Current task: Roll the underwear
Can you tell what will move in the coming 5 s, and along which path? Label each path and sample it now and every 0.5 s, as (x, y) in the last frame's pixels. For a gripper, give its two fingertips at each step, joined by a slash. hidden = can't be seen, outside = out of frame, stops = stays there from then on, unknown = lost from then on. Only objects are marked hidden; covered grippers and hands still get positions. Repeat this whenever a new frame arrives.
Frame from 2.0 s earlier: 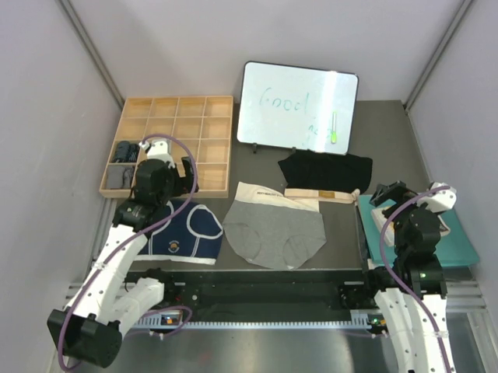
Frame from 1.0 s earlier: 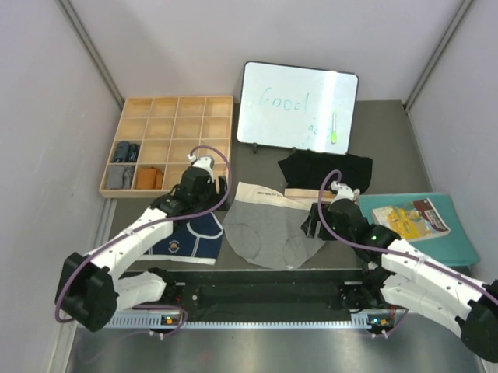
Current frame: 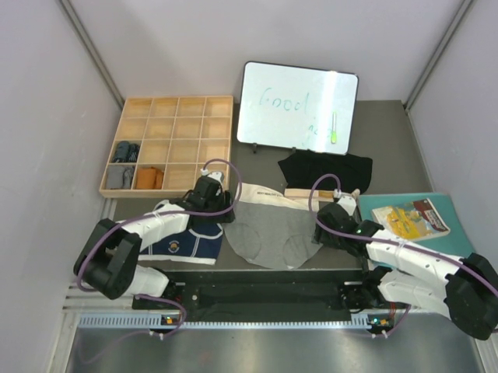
grey underwear with cream waistband: (274, 226) (274, 226) (274, 228) (277, 237) (277, 237) (277, 237) (277, 237) (283, 239) (292, 239) (296, 239) (296, 239)
robot's left gripper: (218, 217)/(234, 217) (225, 216)/(235, 216) (234, 222)/(234, 222) (226, 233)/(236, 232) (227, 207)/(240, 208) (233, 201)/(241, 202) (247, 204)/(247, 204) (273, 209)/(273, 209) (303, 209)/(303, 209) (317, 210)/(317, 210) (315, 208)/(315, 208)
robot's right gripper: (314, 237)/(330, 240) (318, 235)/(325, 237) (322, 240)/(322, 240) (330, 244)/(336, 246) (306, 236)/(317, 238) (288, 242)/(298, 242) (292, 237)/(301, 237) (317, 220)/(326, 222) (328, 220)/(337, 222) (326, 217)/(335, 219) (311, 237)/(318, 239)

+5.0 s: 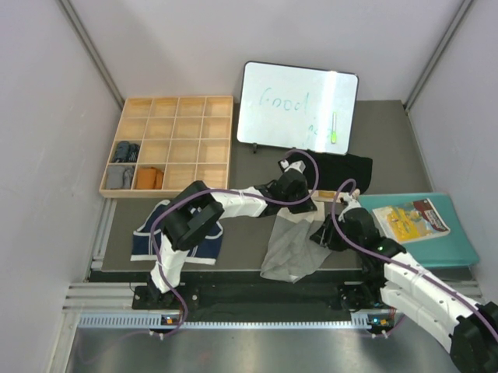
robot's left gripper: (315, 208)/(315, 208) (314, 206)/(314, 206) (314, 207)/(314, 207) (314, 207)/(314, 207) (314, 207)/(314, 207) (314, 207)/(314, 207) (313, 207)/(313, 207) (317, 207)/(317, 207) (318, 205)/(318, 205) (320, 206)/(320, 206) (317, 208)/(330, 207)
robot's right gripper: (311, 237)/(318, 239) (303, 246)/(310, 247) (301, 246)/(306, 247) (298, 245)/(302, 246) (299, 248)/(303, 249) (298, 247)/(303, 248) (302, 247)/(302, 247) (315, 248)/(315, 248) (325, 247)/(325, 247) (328, 247)/(328, 247) (327, 241)/(340, 244)

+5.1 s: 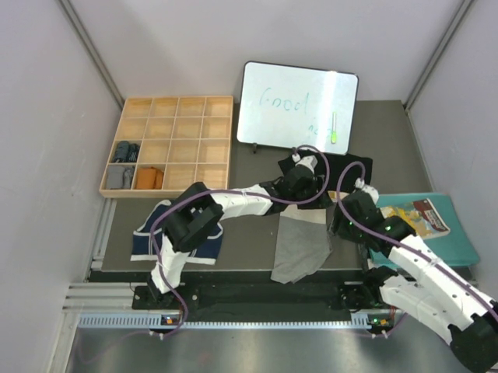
grey underwear with cream waistband: (301, 239) (301, 239) (301, 239) (301, 239) (301, 239) (301, 239) (295, 232) (288, 222) (283, 216) stops
black underwear with beige waistband: (325, 175) (325, 175) (325, 175) (325, 175) (346, 172) stops
robot's left gripper: (317, 203)/(331, 203) (273, 177)/(286, 174) (268, 189)/(278, 188) (265, 198)/(275, 197) (270, 203)/(279, 203) (280, 202)/(287, 202) (287, 200)/(287, 200) (268, 187)/(268, 187) (261, 182)/(261, 182) (260, 183)/(263, 183) (258, 180)/(265, 180)
robot's right gripper: (329, 228)/(345, 232) (356, 180)/(373, 189) (361, 175)/(373, 181) (367, 176)/(367, 176) (394, 179)/(394, 179) (389, 175)/(392, 178) (383, 158)/(393, 165) (326, 175)/(337, 179) (304, 208)/(319, 211) (303, 212)/(315, 214) (307, 216)/(311, 216)

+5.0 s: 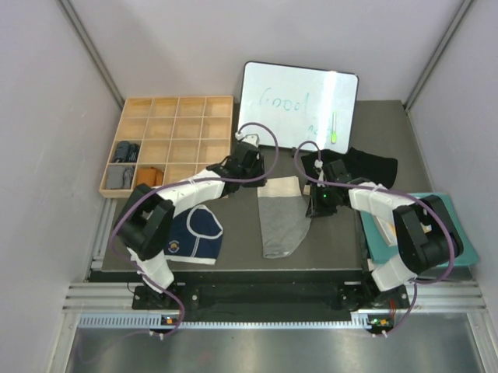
grey underwear with cream waistband: (283, 216) (283, 216) (281, 217) (279, 218) (275, 218) (274, 218) (273, 219) (272, 219) stops
robot's left gripper: (258, 180)/(265, 180) (248, 208)/(254, 207) (239, 205)/(244, 204) (233, 208)/(238, 207) (232, 210)/(237, 209) (233, 210)/(239, 209) (233, 210)/(238, 209) (232, 211)/(238, 210) (241, 202)/(246, 201) (254, 189)/(263, 187) (256, 185)/(265, 183)
robot's right gripper: (307, 216)/(311, 216) (308, 216)/(308, 216) (300, 212)/(300, 212) (283, 217)/(283, 217) (272, 217)/(272, 217) (264, 219)/(264, 219) (261, 220)/(261, 220) (255, 222)/(262, 221) (269, 193)/(279, 193) (280, 197)/(289, 197) (283, 209)/(293, 210)

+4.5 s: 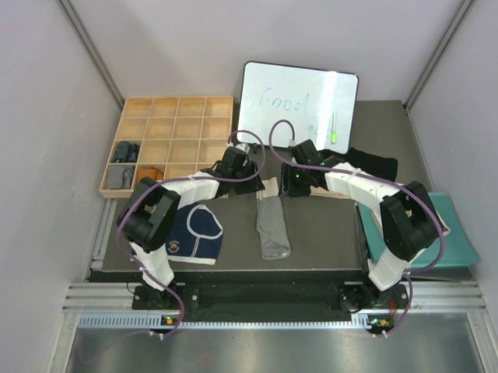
grey underwear with cream waistband: (272, 219) (271, 223) (271, 227) (270, 237) (271, 240) (270, 239) (268, 236) (270, 220) (270, 205) (271, 206) (275, 219)
robot's left gripper: (254, 189)/(263, 187) (255, 185)/(265, 183) (256, 190)/(256, 190) (238, 213)/(238, 213) (238, 217)/(238, 217) (239, 217)/(239, 217) (232, 215)/(241, 212) (229, 208)/(243, 206) (243, 187)/(257, 187) (249, 200)/(259, 200) (262, 232)/(271, 232)
robot's right gripper: (280, 195)/(289, 196) (283, 209)/(293, 210) (286, 227)/(299, 228) (287, 248)/(301, 250) (294, 256)/(307, 259) (294, 261)/(301, 262) (299, 251)/(299, 251) (308, 211)/(308, 211) (296, 176)/(296, 176) (284, 175)/(293, 174) (290, 193)/(305, 192)

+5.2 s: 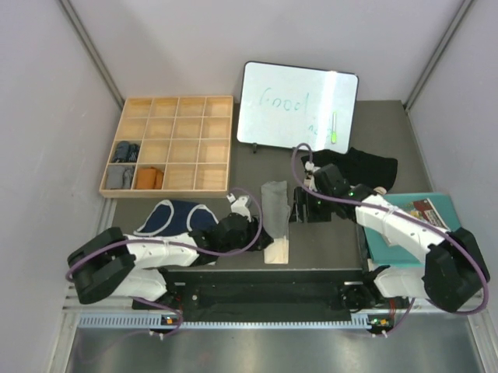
robot's left gripper: (262, 239)/(272, 239) (249, 246)/(258, 245) (250, 249)/(258, 247) (259, 251)/(267, 249) (267, 255)/(271, 254) (268, 256)/(268, 256) (265, 247)/(265, 247) (264, 249)/(264, 249) (263, 247)/(263, 247) (258, 246)/(262, 243) (240, 239)/(248, 236)
robot's right gripper: (290, 220)/(306, 220) (279, 246)/(294, 246) (281, 249)/(287, 249) (285, 250)/(285, 250) (283, 250)/(283, 250) (279, 251)/(285, 251) (273, 249)/(286, 240) (261, 262)/(275, 247) (260, 258)/(273, 246) (268, 250)/(268, 250) (264, 243)/(264, 243)

